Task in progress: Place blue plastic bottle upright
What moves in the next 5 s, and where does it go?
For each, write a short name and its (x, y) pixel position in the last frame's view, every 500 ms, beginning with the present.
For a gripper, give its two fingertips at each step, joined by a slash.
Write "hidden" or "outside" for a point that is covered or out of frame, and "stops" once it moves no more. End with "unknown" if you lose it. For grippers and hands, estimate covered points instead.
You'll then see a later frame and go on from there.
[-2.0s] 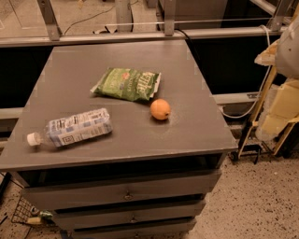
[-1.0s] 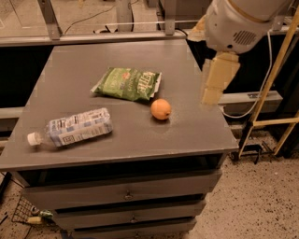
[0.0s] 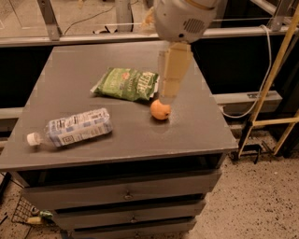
clear plastic bottle with blue label: (73, 129) (73, 129) (73, 129) (73, 129) (73, 129) (73, 129) (73, 129) (73, 127) (71, 122) (70, 117) (67, 106)
robot gripper: (166, 101)/(140, 32) (127, 101)/(99, 41) (87, 107)/(65, 48) (78, 126)/(59, 67) (69, 139)/(54, 80) (62, 147)/(49, 89) (57, 154)/(47, 97) (59, 154)/(50, 102) (58, 144)/(52, 104) (57, 135)/(54, 106) (55, 121)/(52, 96)

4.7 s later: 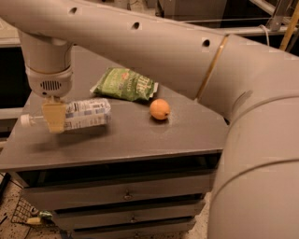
clear plastic bottle with blue label: (70, 115) (65, 102) (61, 88) (57, 79) (55, 79) (55, 81) (57, 88) (59, 93) (61, 97) (62, 100) (61, 101)
robot gripper: (57, 132)/(55, 107) (53, 116)/(51, 91) (50, 99)/(46, 74) (46, 89)/(42, 64) (43, 89)/(41, 62) (41, 89)/(43, 62) (42, 92)/(47, 67) (43, 95)/(51, 72) (45, 97)/(54, 76) (46, 100)/(55, 78) (46, 101)/(54, 80)

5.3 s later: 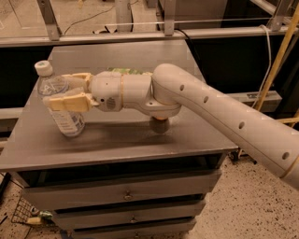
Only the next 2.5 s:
robot gripper: (45, 101)/(54, 80) (42, 102)/(52, 80) (43, 112)/(59, 74) (54, 122)/(74, 69) (78, 119)/(98, 69) (95, 117)/(114, 69)

